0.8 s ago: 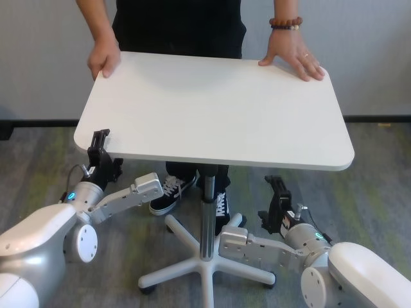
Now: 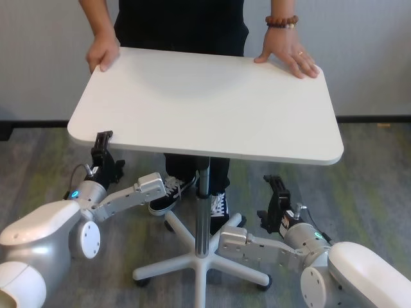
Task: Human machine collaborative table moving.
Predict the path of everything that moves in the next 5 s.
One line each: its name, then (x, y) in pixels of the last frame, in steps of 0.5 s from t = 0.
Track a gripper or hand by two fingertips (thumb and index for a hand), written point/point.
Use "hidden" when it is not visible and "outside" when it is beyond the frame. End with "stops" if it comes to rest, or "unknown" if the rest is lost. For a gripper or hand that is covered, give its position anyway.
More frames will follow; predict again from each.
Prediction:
white wheeled table: (204, 135) (204, 130) (200, 122) (199, 120) (200, 119) (200, 119) (200, 118) (199, 118) (199, 119) stops
left gripper: (106, 133)/(121, 163) (106, 131)/(121, 160) (106, 133)/(121, 163) (109, 136)/(123, 167) (112, 141)/(124, 173) (114, 144)/(125, 176) (113, 144)/(125, 176) (107, 143)/(120, 175) (82, 140)/(105, 169) (59, 139)/(94, 169) (46, 138)/(87, 168)
right gripper: (270, 177)/(261, 214) (270, 177)/(260, 214) (270, 177)/(260, 214) (270, 176)/(260, 214) (270, 176)/(260, 214) (270, 176)/(260, 214) (270, 176)/(260, 214) (274, 176)/(262, 213) (286, 173)/(267, 209) (305, 165)/(279, 197) (326, 153)/(293, 184)
hand on the left: (103, 69)/(92, 72) (107, 63)/(96, 66) (108, 52)/(98, 54) (109, 49)/(99, 52) (110, 49)/(99, 51) (110, 48)/(100, 51) (110, 48)/(100, 50) (109, 49)/(99, 51) (109, 50)/(98, 52) (109, 51)/(98, 53) (108, 53)/(97, 56)
hand on the right: (256, 61)/(301, 77) (257, 58)/(301, 74) (255, 53)/(297, 68) (255, 51)/(297, 66) (255, 51)/(297, 65) (255, 50)/(297, 65) (255, 50)/(298, 64) (255, 50)/(297, 64) (254, 51)/(297, 65) stops

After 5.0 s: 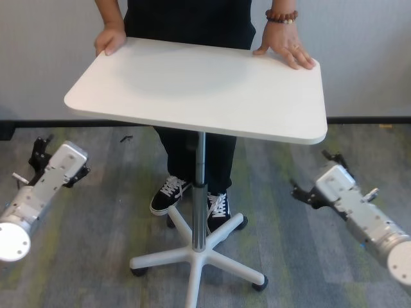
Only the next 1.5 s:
white wheeled table: (198, 123) (198, 130) (199, 134) (199, 138)
left gripper: (46, 138)/(87, 168) (51, 138)/(92, 158) (55, 139)/(95, 158) (57, 139)/(98, 158)
right gripper: (326, 153)/(293, 184) (351, 139)/(311, 162) (356, 136)/(315, 157) (360, 134)/(319, 154)
hand on the left: (108, 53)/(97, 56) (105, 61)/(94, 64) (99, 70)/(88, 72) (94, 76)/(83, 80)
hand on the right: (254, 53)/(297, 68) (254, 58)/(297, 74) (247, 58)/(294, 75) (241, 58)/(292, 75)

